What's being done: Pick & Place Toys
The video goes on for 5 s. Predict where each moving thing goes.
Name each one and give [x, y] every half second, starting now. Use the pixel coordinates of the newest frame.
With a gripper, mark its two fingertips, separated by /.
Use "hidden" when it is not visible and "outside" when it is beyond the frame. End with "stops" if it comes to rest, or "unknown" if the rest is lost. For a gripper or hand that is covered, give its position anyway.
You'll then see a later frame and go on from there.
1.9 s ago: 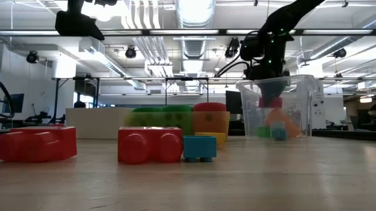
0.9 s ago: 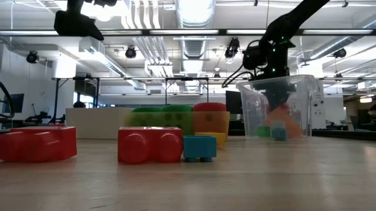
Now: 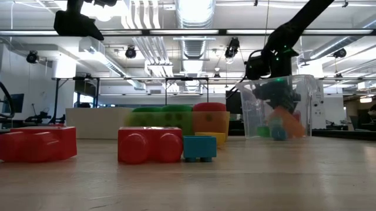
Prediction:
large red toy brick: [39, 144] [39, 144] [39, 144] [39, 144] [45, 144] [52, 141] [70, 119] [94, 69] hidden hidden hidden
robot's left gripper: [103, 40]/outside [101, 42]/[118, 3] [100, 77]/[104, 42] [79, 108]/[15, 88] [68, 148]/[9, 156] [68, 153]/[27, 160] [57, 138]/[46, 139] [96, 66]/[96, 66] outside outside outside
robot's right gripper: [281, 125]/[286, 125] [278, 119]/[286, 119] [277, 88]/[285, 92] [275, 62]/[283, 70] [271, 62]/[280, 71] [270, 59]/[279, 69] [268, 50]/[274, 63] outside/[246, 17] outside outside outside

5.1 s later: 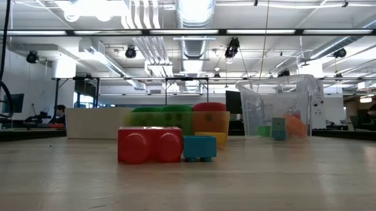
large red toy brick: hidden hidden hidden hidden hidden [245, 15] [259, 51] [274, 87] [282, 113] [281, 118] [281, 119]
robot's left gripper: outside outside outside outside outside [155, 39]/outside [144, 54]/[158, 18] [144, 54]/[158, 18] [144, 55]/[158, 21] stops
robot's right gripper: outside outside outside outside outside [233, 15]/[236, 21] [268, 73]/[272, 75] [276, 103]/[280, 104] [274, 118]/[278, 119] [274, 125]/[277, 125] [269, 122]/[277, 124]

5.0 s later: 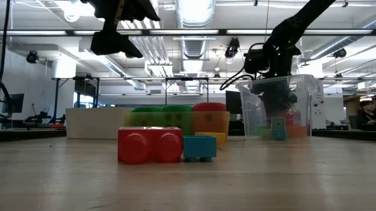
robot's left gripper: [142, 57]/[157, 23] [137, 82]/[154, 53] [138, 118]/[166, 97] [131, 136]/[159, 126] [132, 142]/[158, 137] [135, 146]/[147, 145] [137, 142]/[143, 140] [186, 48]/[192, 36] outside outside outside
robot's right gripper: [269, 122]/[277, 124] [273, 112]/[282, 115] [271, 70]/[282, 79] [271, 63]/[281, 73] [269, 69]/[279, 79] [269, 69]/[280, 79] [270, 66]/[279, 77] [249, 0]/[246, 23] outside outside outside

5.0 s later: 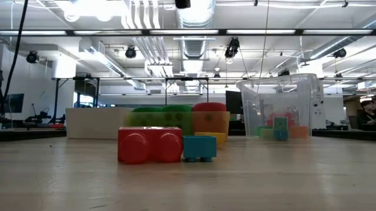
light green toy brick: hidden hidden hidden hidden hidden [275, 67] [281, 82] [281, 94] [279, 96] [280, 108] [280, 111]
robot's left gripper: outside outside outside outside outside [120, 58]/[129, 12] [44, 82]/[41, 50] [27, 88]/[20, 57] [20, 87]/[10, 54] [6, 85]/outside [5, 87]/outside
robot's right gripper: outside outside outside outside outside [257, 54]/[260, 58] [275, 86]/[279, 88] [274, 105]/[277, 107] [271, 100]/[275, 102] [275, 116]/[278, 117] [275, 116]/[279, 117]

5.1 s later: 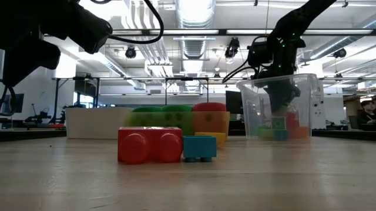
blue toy brick: hidden hidden hidden hidden hidden hidden hidden hidden [1, 132] [72, 77] [204, 1]
robot's left gripper: [5, 87]/outside [5, 87]/outside outside outside outside outside outside outside outside [64, 74]/[63, 64] [191, 1]/outside
robot's right gripper: [276, 116]/[279, 117] [274, 115]/[281, 117] [269, 106]/[279, 110] [263, 97]/[273, 102] [266, 96]/[276, 100] [268, 94]/[277, 99] [267, 87]/[277, 92] [267, 83]/[277, 89] [267, 77]/[275, 84] [268, 44]/[273, 59] outside/[240, 7]

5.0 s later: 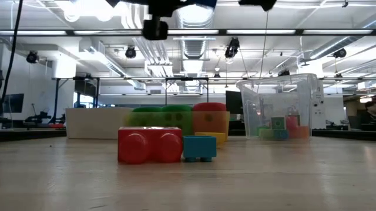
blue toy brick: [204, 1] hidden hidden hidden hidden hidden hidden [269, 51] [275, 88] [278, 109] [282, 112]
robot's left gripper: [191, 1]/outside outside outside outside outside outside outside [191, 23]/outside [191, 12]/outside [191, 15]/outside [189, 19]/outside
robot's right gripper: outside/[240, 7] outside outside outside outside outside outside/[239, 5] [266, 59]/[269, 61] [277, 94]/[280, 96] [275, 114]/[277, 115] [279, 121]/[281, 122]

